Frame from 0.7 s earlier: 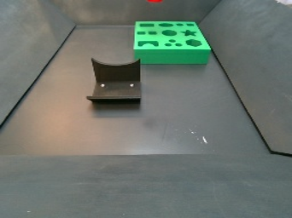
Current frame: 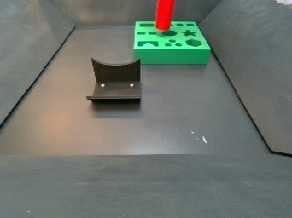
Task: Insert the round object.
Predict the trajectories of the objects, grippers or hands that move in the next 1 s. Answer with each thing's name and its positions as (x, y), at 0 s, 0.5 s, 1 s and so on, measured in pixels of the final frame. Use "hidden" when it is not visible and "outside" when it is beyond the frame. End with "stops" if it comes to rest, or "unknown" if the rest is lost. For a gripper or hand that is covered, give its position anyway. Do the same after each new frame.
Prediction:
red cylinder: (165, 15) (167, 17) (173, 17)

